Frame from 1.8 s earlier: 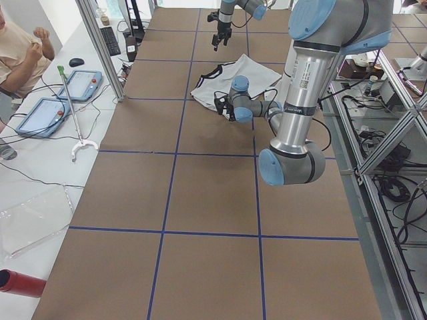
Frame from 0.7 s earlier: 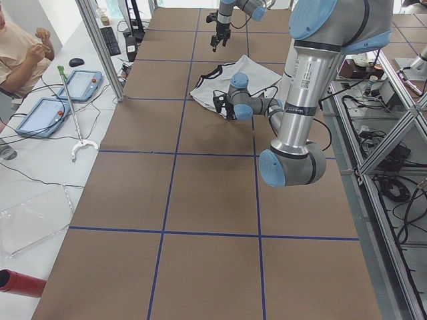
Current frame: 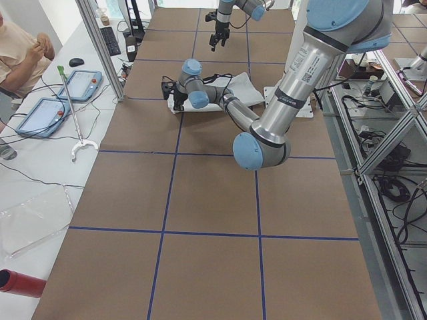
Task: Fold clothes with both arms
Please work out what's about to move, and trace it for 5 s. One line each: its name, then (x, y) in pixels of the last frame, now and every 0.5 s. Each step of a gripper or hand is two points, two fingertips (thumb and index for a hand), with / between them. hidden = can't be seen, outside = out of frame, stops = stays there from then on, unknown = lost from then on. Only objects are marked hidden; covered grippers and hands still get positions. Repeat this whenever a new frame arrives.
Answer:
white shirt with black trim: (218, 94) (198, 101) stops
human hand on the right: (38, 39)/(37, 35) (37, 41)/(35, 38) (39, 45)/(36, 43) (41, 47)/(38, 45) stops
robot's left gripper: (166, 108)/(166, 108) (147, 105)/(146, 102) (162, 104)/(161, 97) (168, 105)/(167, 98) (169, 107)/(168, 99) (170, 107)/(169, 100) (170, 106)/(170, 98) stops
robot's right gripper: (213, 52)/(222, 47) (211, 53)/(220, 48) (216, 70)/(223, 64) (229, 84)/(229, 76) (236, 89)/(233, 80) (235, 90)/(232, 80) (238, 79)/(235, 69) (236, 83)/(236, 75) (230, 90)/(238, 85) (234, 93)/(243, 89) (234, 93)/(240, 90)

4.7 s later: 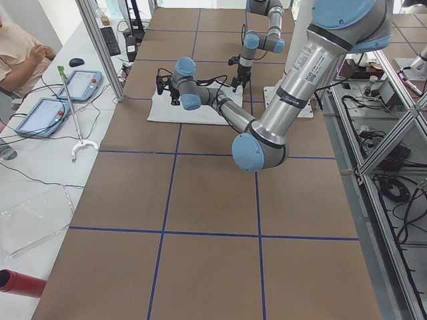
white shirt with black trim: (196, 103) (197, 102) (197, 102) (198, 102) (199, 101) (199, 101) (199, 101) (199, 101) (199, 101) (204, 100) (209, 100)
robot's left gripper: (173, 104)/(172, 96) (173, 105)/(172, 97) (178, 105)/(177, 97) (215, 105)/(213, 97) (239, 120)/(235, 112) (245, 124)/(241, 118) (245, 127)/(241, 121) (244, 124)/(242, 120) (243, 121)/(243, 121) (249, 108)/(248, 107) (255, 89)/(254, 88)
robot's right gripper: (235, 93)/(243, 89) (235, 92)/(238, 91) (236, 88)/(237, 88) (237, 86)/(238, 85) (237, 85)/(238, 84) (237, 85)/(238, 84) (237, 84)/(238, 84) (237, 84)/(238, 84) (237, 84)/(238, 84) (240, 80)/(241, 79) (249, 70)/(250, 70)

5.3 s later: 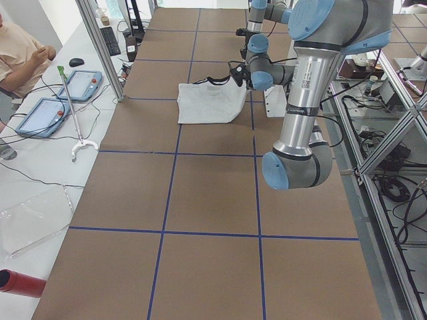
white shirt with black trim: (211, 100) (206, 101) (202, 101) stops
robot's left gripper: (239, 89)/(239, 88) (207, 96)/(206, 95) (196, 102)/(196, 102) (186, 107)/(186, 106) (166, 115)/(164, 105) (166, 117)/(167, 107) (156, 133)/(162, 122) (141, 157)/(151, 146) (145, 183)/(158, 166) (147, 195)/(160, 176) (145, 202)/(157, 182)
robot's right gripper: (241, 68)/(242, 68) (214, 70)/(216, 70) (202, 76)/(203, 75) (187, 80)/(194, 78) (169, 68)/(179, 66) (169, 58)/(178, 53) (176, 43)/(182, 37) (185, 27)/(188, 22) (197, 17)/(197, 12) (207, 16)/(206, 10) (209, 15)/(208, 9)

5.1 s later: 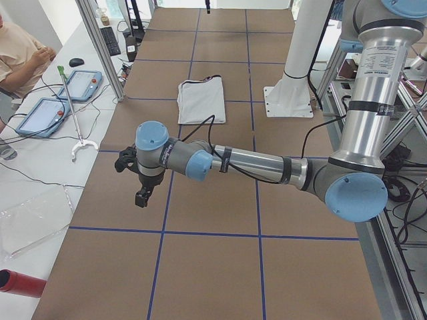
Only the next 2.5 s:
robot's left gripper: (145, 204)/(157, 185) (151, 214)/(161, 192) (155, 213)/(165, 190) (161, 210)/(171, 188) (165, 211)/(174, 188) (166, 211)/(175, 188)

